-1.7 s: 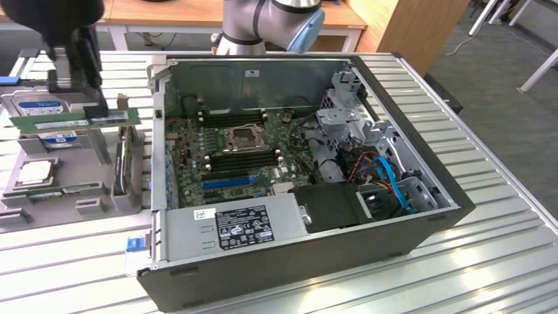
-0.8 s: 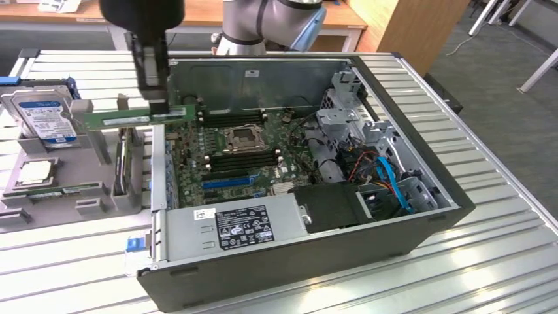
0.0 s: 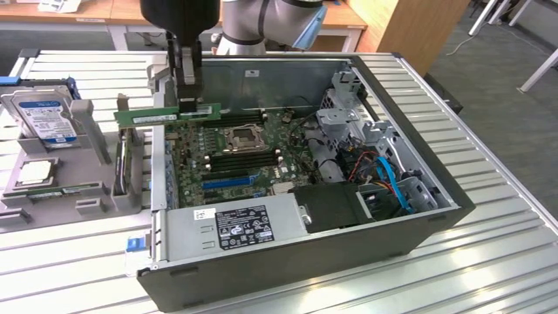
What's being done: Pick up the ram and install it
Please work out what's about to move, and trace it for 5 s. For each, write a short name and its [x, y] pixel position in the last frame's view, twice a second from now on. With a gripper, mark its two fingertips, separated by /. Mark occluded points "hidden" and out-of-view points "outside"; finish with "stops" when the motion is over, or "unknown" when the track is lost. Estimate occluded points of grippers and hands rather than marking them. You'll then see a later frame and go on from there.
green RAM stick: [168, 116] [170, 116] [171, 115] [175, 115] [180, 114] [185, 114] [189, 113] [199, 113] [209, 113] [218, 113] [229, 112]
black robot gripper: [188, 113]/[189, 110] [190, 113]/[191, 110] [192, 113]/[192, 109] [195, 112]/[196, 109] [200, 112]/[201, 109] [204, 111]/[205, 108] [208, 111]/[209, 108] [219, 110]/[219, 108] [229, 110]/[229, 107] [239, 109]/[239, 107] [250, 109]/[250, 106]

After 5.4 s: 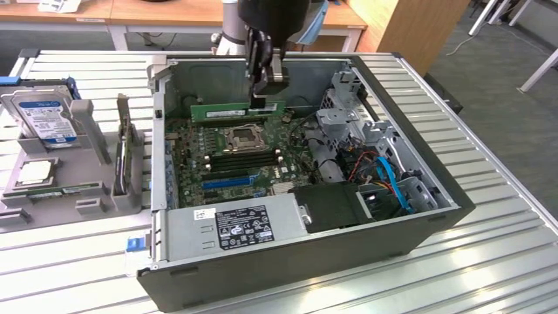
green RAM stick: [239, 112] [245, 111] [250, 111] [253, 110] [254, 109] [252, 104] [250, 99] [248, 93] stops
black robot gripper: [258, 108]/[258, 106] [266, 108]/[265, 105] [271, 107]/[270, 105] [273, 107]/[272, 104] [274, 105]/[273, 103] [272, 100]/[271, 98] [270, 95]/[269, 93] [268, 91]/[267, 88] stops

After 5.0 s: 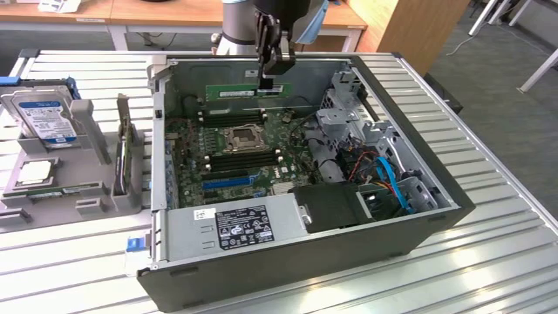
green RAM stick: [248, 92] [247, 95] [247, 98] [247, 101] [247, 104] [247, 107] [247, 109] [247, 111] [246, 113] stops
black robot gripper: [266, 89]/[265, 86] [265, 92]/[265, 89] [265, 95]/[264, 92] [265, 98]/[264, 95] [264, 101]/[263, 98] [264, 103]/[263, 101] [263, 106]/[263, 103] [263, 109]/[262, 106] [263, 110]/[262, 108] stops

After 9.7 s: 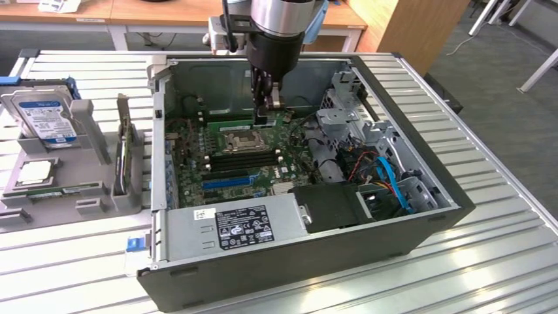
green RAM stick: [245, 126] [244, 127] [244, 130] [244, 133] [244, 135] [243, 136] [243, 138] [243, 140] stops
black robot gripper: [261, 124]/[261, 121] [261, 126]/[260, 123] [260, 128]/[260, 125] [260, 130]/[259, 127] [259, 132]/[259, 129] [259, 134]/[259, 131] [259, 136]/[258, 133] [259, 138]/[258, 135] stops

